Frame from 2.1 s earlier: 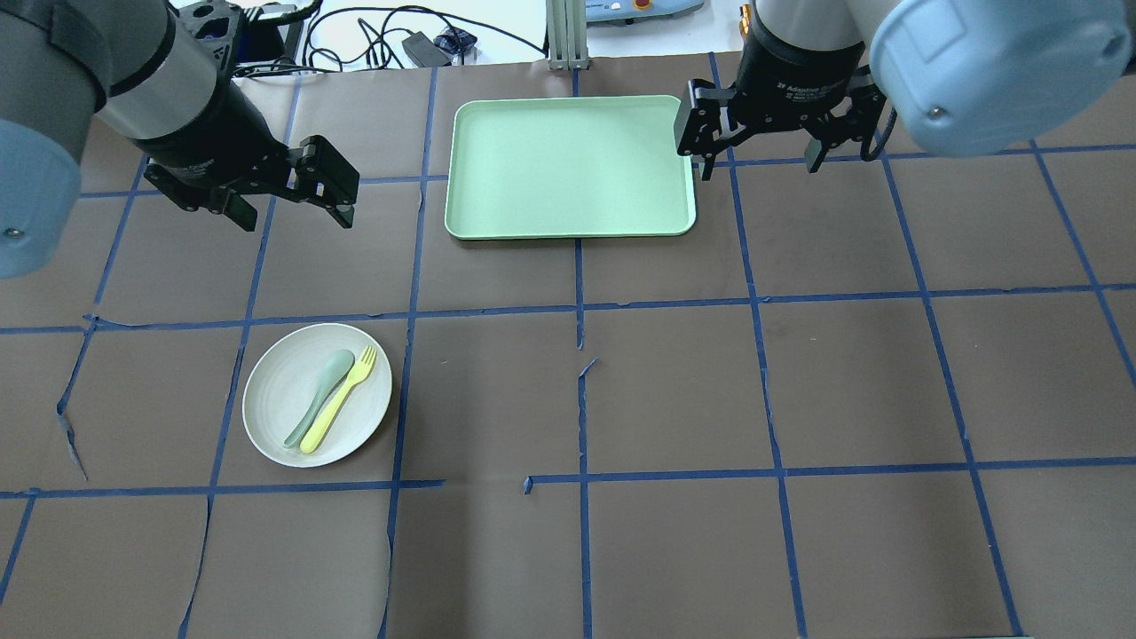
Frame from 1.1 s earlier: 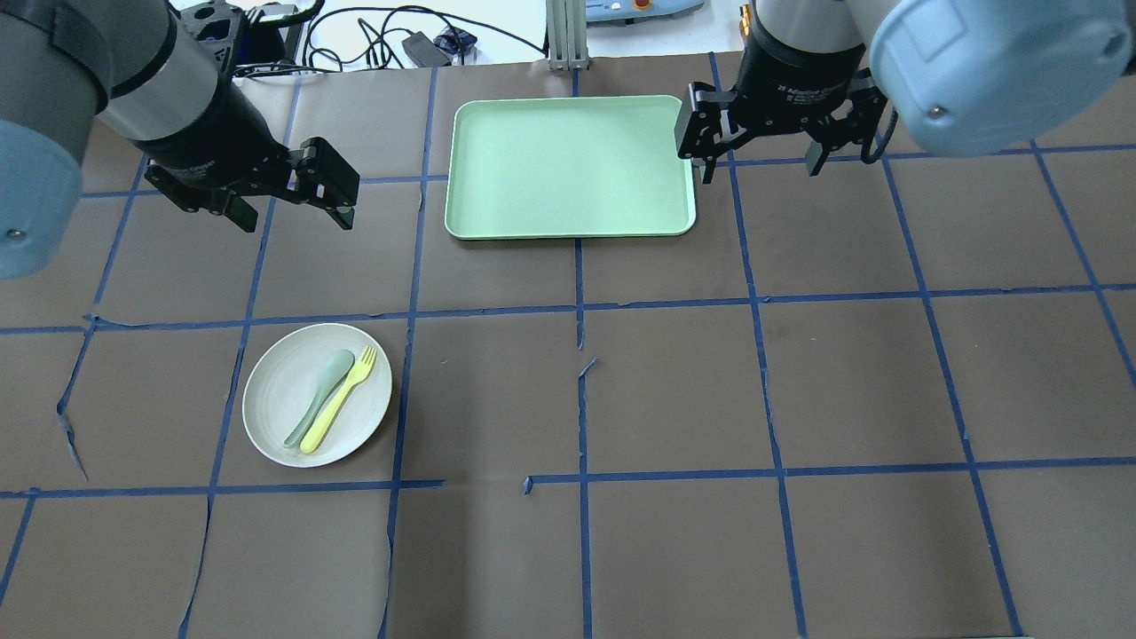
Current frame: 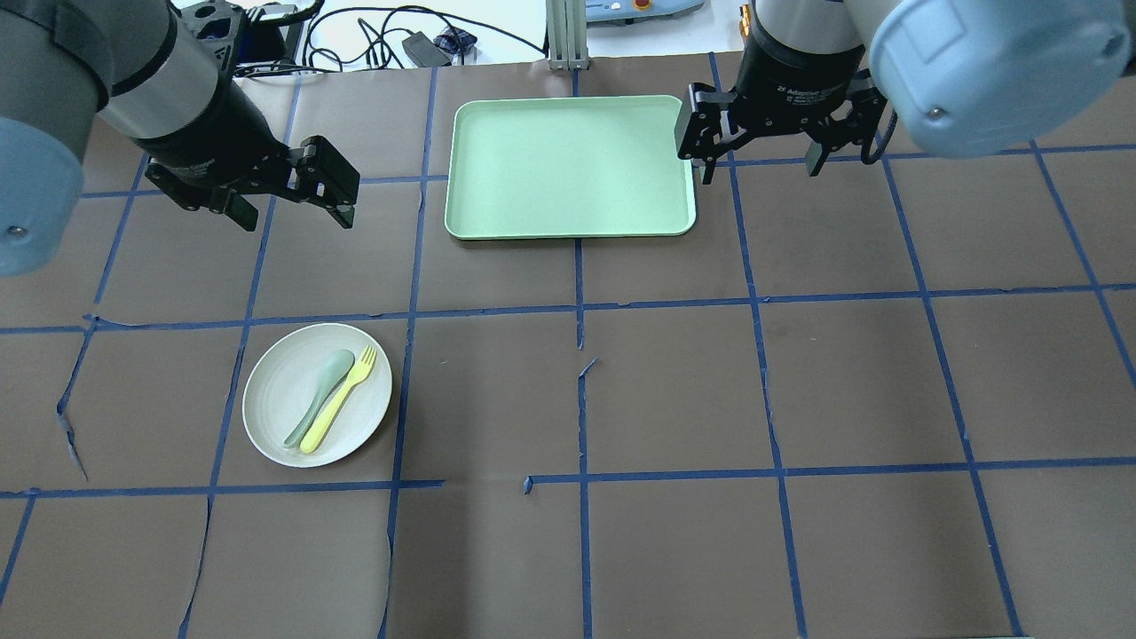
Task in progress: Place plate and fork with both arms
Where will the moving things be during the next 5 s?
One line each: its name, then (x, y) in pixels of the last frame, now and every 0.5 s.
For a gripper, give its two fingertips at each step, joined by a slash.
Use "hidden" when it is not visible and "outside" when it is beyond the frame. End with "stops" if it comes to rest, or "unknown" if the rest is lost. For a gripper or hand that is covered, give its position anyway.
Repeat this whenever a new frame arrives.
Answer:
white round plate: (318, 394) (318, 394) (318, 394) (318, 394) (318, 394) (318, 394) (329, 365) (356, 310) (415, 242) (497, 164) (549, 130)
yellow plastic fork: (339, 399) (339, 399) (339, 399) (339, 399) (339, 399) (339, 399) (351, 370) (378, 314) (434, 246) (513, 167) (562, 132)
pale green spoon: (321, 394) (321, 394) (321, 394) (321, 394) (321, 394) (321, 394) (333, 366) (360, 315) (417, 248) (496, 172) (546, 138)
robot's left gripper: (259, 223)/(347, 219) (239, 262)/(322, 259) (227, 335)/(295, 334) (221, 388)/(275, 387) (236, 398)/(274, 397) (252, 399)/(262, 398) (256, 379)/(260, 379) (280, 330)/(283, 329) (347, 249)/(349, 248) (443, 176)/(445, 175) (495, 160)/(497, 158)

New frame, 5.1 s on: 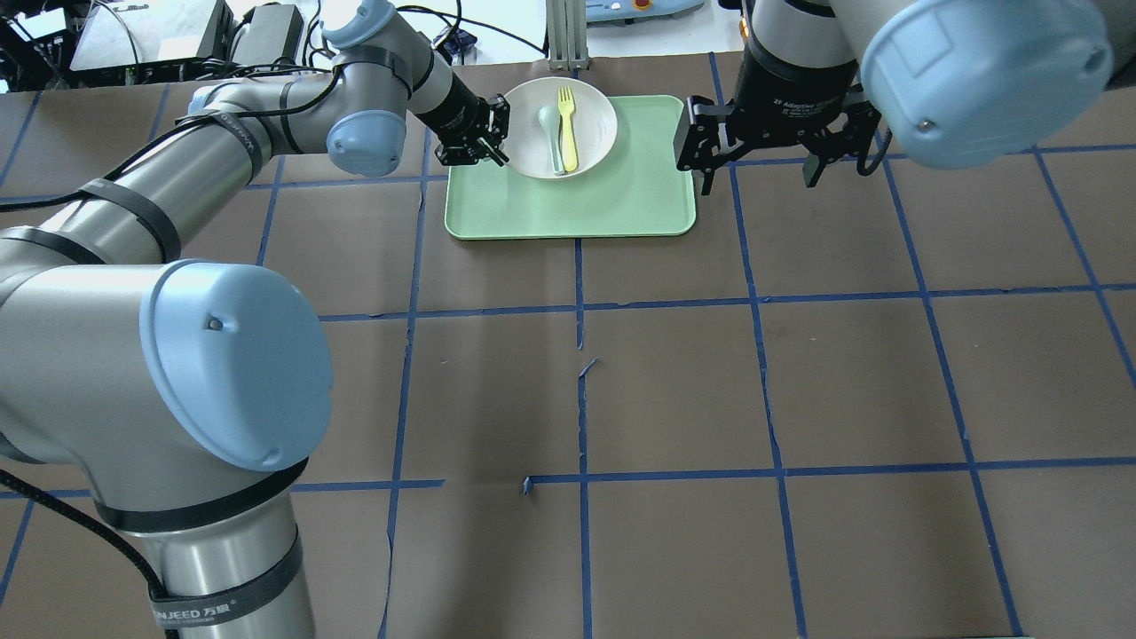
robot's left gripper: (500, 159)/(502, 157) (513, 163)/(515, 162) (492, 172)/(522, 148) (394, 197)/(452, 176) (307, 202)/(384, 190) (296, 206)/(386, 197) (300, 213)/(393, 207) (302, 215)/(395, 210) stops
robot's right gripper: (709, 185)/(804, 179) (709, 184)/(804, 178) (709, 184)/(804, 178) (710, 184)/(805, 177) (710, 184)/(805, 177) (711, 184)/(806, 177) (710, 183)/(805, 177) (711, 181)/(807, 174) (702, 169)/(794, 163) (651, 124)/(724, 117) (601, 132)/(661, 128)

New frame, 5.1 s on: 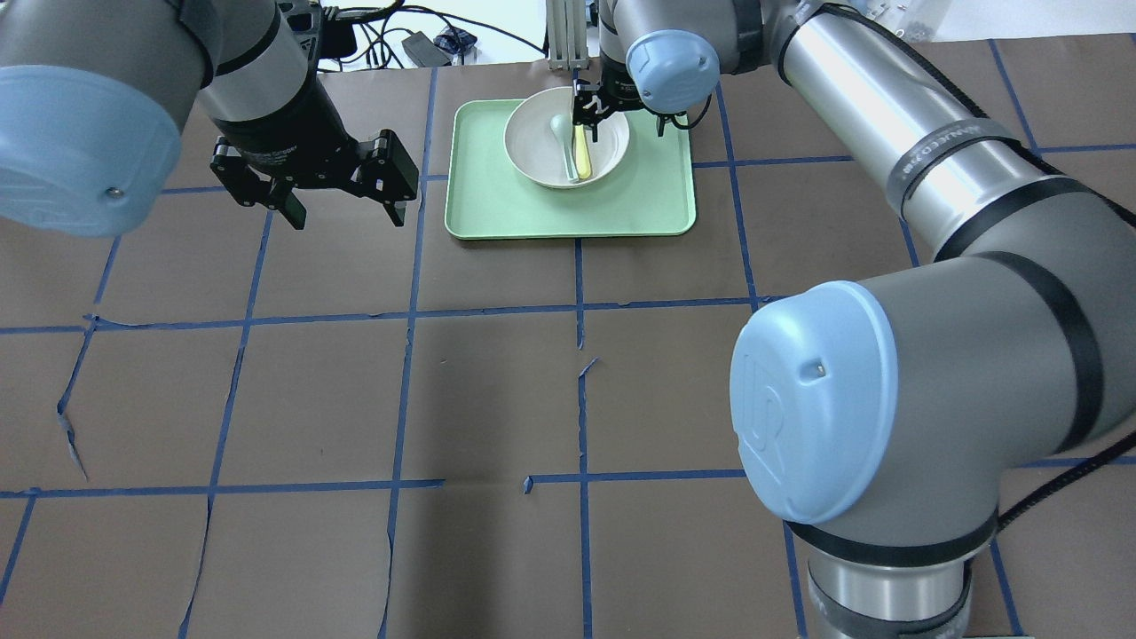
yellow plastic fork: (580, 138) (580, 138) (580, 138) (580, 138) (582, 138) (586, 128) (613, 121) (651, 137) (662, 151) (655, 160) (655, 160)
robot's right gripper: (595, 134)/(652, 130) (573, 138)/(618, 139) (574, 143)/(608, 143) (579, 151)/(596, 151) (580, 154)/(595, 154) (586, 141)/(592, 141) (614, 133)/(621, 133) (661, 155)/(667, 155) (659, 158)/(679, 158) (650, 143)/(707, 141) (698, 169)/(769, 168)

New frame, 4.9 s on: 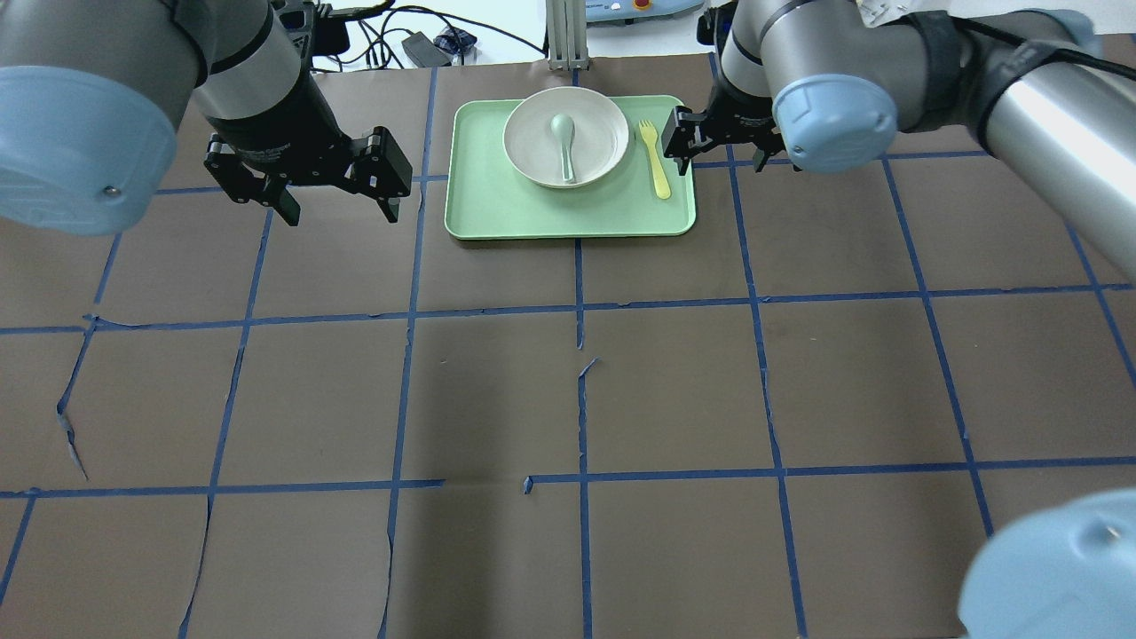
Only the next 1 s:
robot's right gripper: (689, 167)/(758, 165) (758, 189)/(844, 187) (779, 189)/(873, 185)

